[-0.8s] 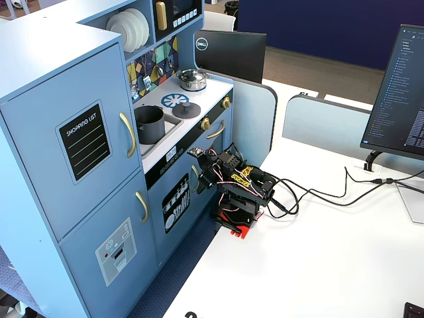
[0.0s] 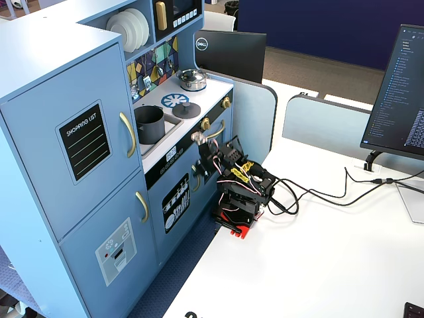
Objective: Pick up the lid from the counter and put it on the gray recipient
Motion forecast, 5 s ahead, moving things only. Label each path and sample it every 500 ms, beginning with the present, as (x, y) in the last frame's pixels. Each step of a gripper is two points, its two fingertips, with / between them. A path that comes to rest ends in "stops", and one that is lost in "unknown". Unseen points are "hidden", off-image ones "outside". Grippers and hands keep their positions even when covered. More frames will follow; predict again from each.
gray round lid: (186, 110) (186, 110) (186, 110) (186, 110) (187, 110) (187, 109) (188, 109) (188, 101) (174, 96) (157, 102) (148, 110)
black robot gripper: (195, 177)/(193, 175) (196, 124)/(195, 122) (190, 113)/(195, 110) (182, 112)/(195, 108) (182, 110)/(193, 107) (183, 108)/(191, 106) (185, 106)/(189, 104) (184, 97)/(188, 95) (170, 94)/(174, 91) (154, 100)/(157, 96) (143, 107)/(147, 103)

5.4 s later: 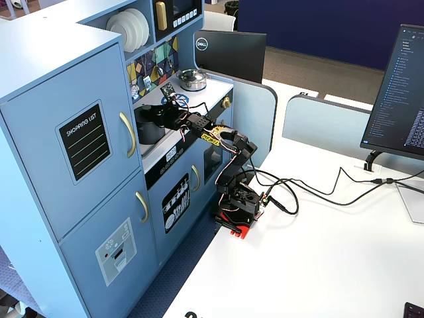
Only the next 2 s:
black robot gripper: (142, 111)/(145, 107) (142, 112)/(146, 107) (138, 118)/(148, 106) (174, 142)/(178, 135) (194, 182)/(193, 180)

